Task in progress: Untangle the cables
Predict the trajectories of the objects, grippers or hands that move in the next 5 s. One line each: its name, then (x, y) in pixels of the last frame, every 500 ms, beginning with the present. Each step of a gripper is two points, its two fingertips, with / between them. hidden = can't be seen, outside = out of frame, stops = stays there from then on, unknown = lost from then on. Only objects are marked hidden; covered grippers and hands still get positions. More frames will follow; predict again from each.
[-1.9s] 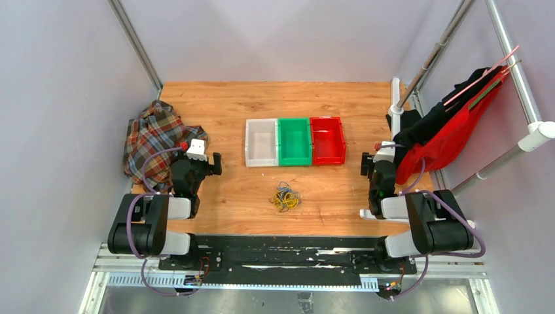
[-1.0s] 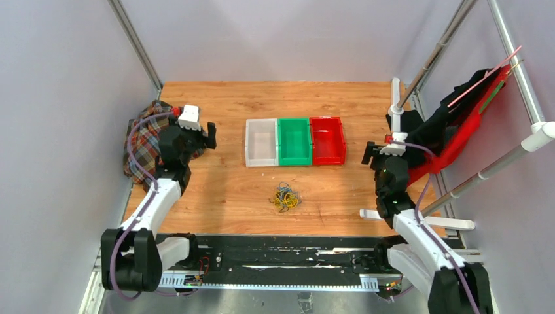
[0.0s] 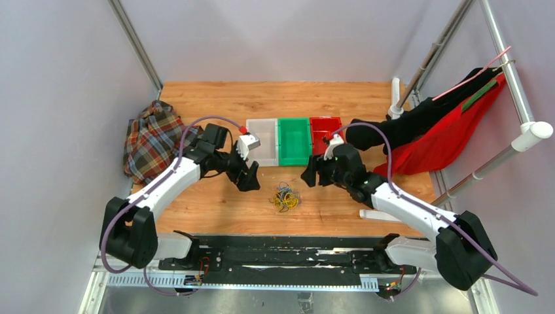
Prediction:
tangled bundle of yellow, brown and blue cables: (285, 198) (285, 198) (282, 198) (277, 199) (272, 199) (266, 203) (263, 197) (261, 194) (259, 198) (258, 199) (276, 205)
thin blue cable: (284, 191) (284, 191) (280, 191) (275, 191) (270, 192) (265, 197) (264, 191) (263, 188) (260, 191) (258, 191) (269, 191)
thin yellow cable: (285, 200) (285, 200) (282, 200) (277, 201) (272, 201) (264, 204) (261, 198) (259, 195) (257, 199) (256, 200) (260, 194)
robot's left gripper: (249, 172)/(260, 187) (273, 177)/(278, 190) (281, 187)/(283, 192) (277, 190)/(277, 190) (269, 189)/(269, 189) (264, 194)/(264, 194) (262, 191)/(262, 191) stops
robot's right gripper: (303, 175)/(318, 172) (302, 193)/(318, 188) (291, 204)/(306, 198) (289, 197)/(304, 192) (271, 189)/(286, 181) (267, 184)/(281, 177) (269, 191)/(283, 184) (271, 193)/(286, 182) (258, 186)/(274, 175) (257, 181)/(274, 173) (274, 192)/(288, 186)

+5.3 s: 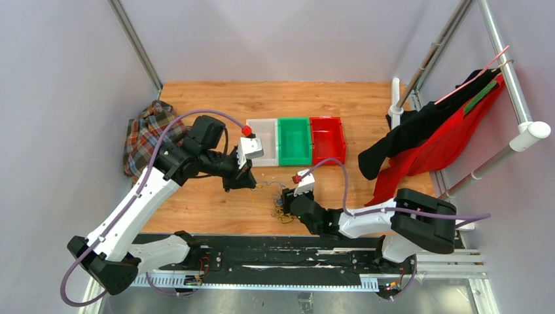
tangled bundle of yellow, brown and blue cables: (285, 209) (288, 202) (283, 194) stops
thin blue cable: (276, 191) (273, 184) (268, 183) (265, 182) (266, 181) (268, 180) (269, 181) (266, 178) (260, 177) (254, 181) (253, 179)
thin yellow cable: (263, 190) (242, 190) (239, 188) (239, 189) (240, 194) (243, 199) stops
robot's left gripper: (256, 186)/(256, 186) (242, 169)/(242, 169) (244, 178)/(244, 178) (244, 179)/(244, 179) (238, 178)/(245, 197) (252, 165)/(260, 188) (258, 174)/(265, 189) (262, 178)/(268, 184) (264, 171)/(264, 171) (256, 161)/(256, 161) (252, 147)/(252, 147)
robot's right gripper: (282, 195)/(295, 190) (297, 190)/(307, 187) (274, 186)/(289, 176) (262, 179)/(274, 170) (267, 165)/(267, 164) (261, 165)/(261, 165) (258, 162)/(259, 162) (256, 159)/(257, 158) (257, 161)/(262, 156) (268, 174)/(280, 163) (267, 191)/(278, 178)

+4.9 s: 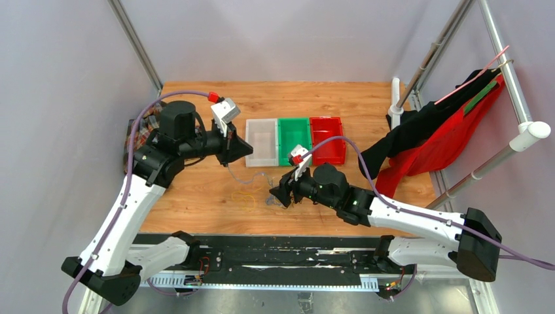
thin blue cable: (251, 179) (258, 180) (265, 181) (258, 173) (251, 164) (246, 158) (239, 151) (235, 142) (236, 125) (267, 113) (298, 115)
robot's left gripper: (253, 150)/(253, 150) (249, 148)/(249, 148) (249, 177)/(258, 191) (251, 173)/(260, 191) (257, 163)/(266, 179) (263, 165)/(263, 165) (253, 154)/(253, 154) (251, 150)/(251, 150) (248, 125)/(248, 126) (278, 121)/(278, 121) (303, 131)/(303, 131)
robot's right gripper: (270, 189)/(282, 177) (269, 190)/(269, 189) (263, 168)/(263, 168) (251, 156)/(251, 155) (241, 153)/(241, 152) (234, 153)/(239, 147) (262, 169)/(275, 154) (255, 176)/(260, 171) (274, 189)/(275, 188) (279, 172)/(295, 162) (315, 157)/(334, 156)

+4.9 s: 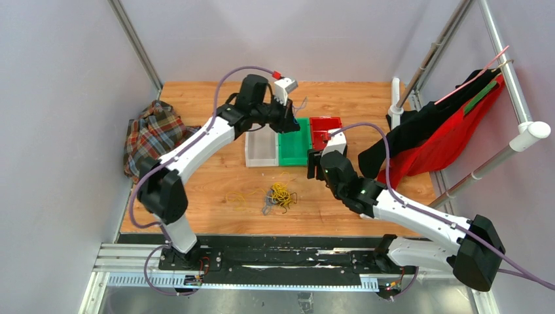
tangled bundle of yellow, brown and blue cables: (280, 199) (280, 199) (280, 199) (280, 199) (280, 199) (280, 199) (280, 199) (279, 199) (259, 194) (259, 187) (261, 205)
thin blue cable: (299, 110) (297, 127) (295, 141) stops
robot's left gripper: (300, 128)/(300, 128) (297, 136)/(301, 138) (283, 127)/(298, 137) (265, 157)/(274, 173) (282, 179)/(285, 194) (288, 178)/(292, 188) (287, 186)/(287, 186) (275, 168)/(275, 168) (268, 150)/(268, 150) (261, 143)/(261, 143) (258, 141)/(258, 141)
robot's right gripper: (309, 160)/(328, 157) (319, 154)/(339, 154) (320, 149)/(339, 150) (305, 162)/(323, 159) (305, 174)/(319, 171) (310, 175)/(322, 173) (306, 175)/(321, 172) (279, 185)/(294, 174) (254, 183)/(268, 170) (246, 184)/(260, 173) (247, 184)/(253, 178)

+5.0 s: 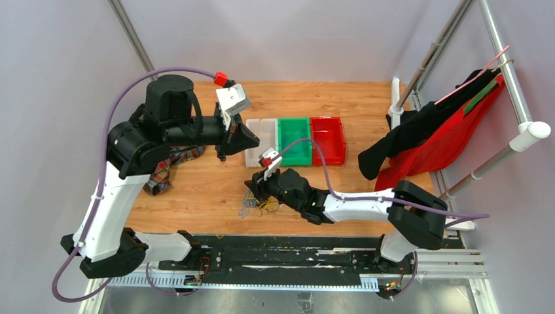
tangled bundle of yellow, brown and blue cables: (260, 204) (270, 212) (276, 196) (275, 202) (276, 205) (265, 200) (262, 199) (260, 188) (258, 176) (267, 176) (277, 175)
thin yellow cable: (232, 207) (234, 216) (241, 219) (241, 220) (241, 220) (235, 222) (231, 234) (222, 240) (213, 242) (210, 243) (206, 245)
robot's left gripper: (259, 142)/(259, 142) (235, 99)/(235, 99) (178, 60)/(179, 61) (214, 155)/(215, 156) (220, 182)/(225, 192) (242, 178)/(247, 197) (250, 187)/(252, 196) (251, 181)/(251, 181) (253, 164)/(253, 164) (249, 149)/(249, 149) (235, 147)/(235, 147)
robot's right gripper: (245, 182)/(252, 175) (259, 193)/(266, 188) (263, 194)/(271, 188) (269, 195)/(277, 189) (275, 196)/(276, 195) (260, 190)/(261, 189) (252, 194)/(252, 193) (257, 186)/(264, 179) (261, 169)/(262, 169) (287, 162)/(288, 161) (294, 172)/(295, 172)

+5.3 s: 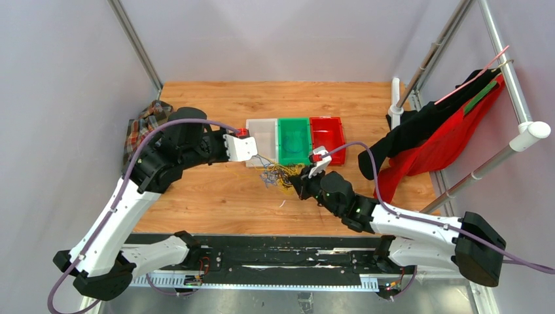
tangled bundle of yellow, brown and blue cables: (282, 175) (257, 172) (221, 170) (243, 179) (247, 183) (248, 186) (245, 186) (237, 186) (238, 191) (242, 201) (243, 206)
robot's left gripper: (231, 139)/(231, 139) (209, 112)/(209, 112) (215, 121)/(215, 121) (222, 137)/(222, 137) (223, 146)/(223, 146) (227, 158)/(236, 186) (242, 164)/(252, 191) (251, 159)/(260, 176) (252, 154)/(252, 154) (244, 150)/(244, 150) (243, 148)/(243, 148)
robot's right gripper: (291, 177)/(292, 176) (302, 195)/(307, 194) (289, 179)/(302, 173) (254, 174)/(264, 163) (256, 163)/(257, 162) (261, 158)/(261, 157) (251, 154)/(252, 154) (243, 150)/(243, 150) (259, 157)/(270, 143) (243, 166)/(255, 149) (232, 172)/(243, 153)

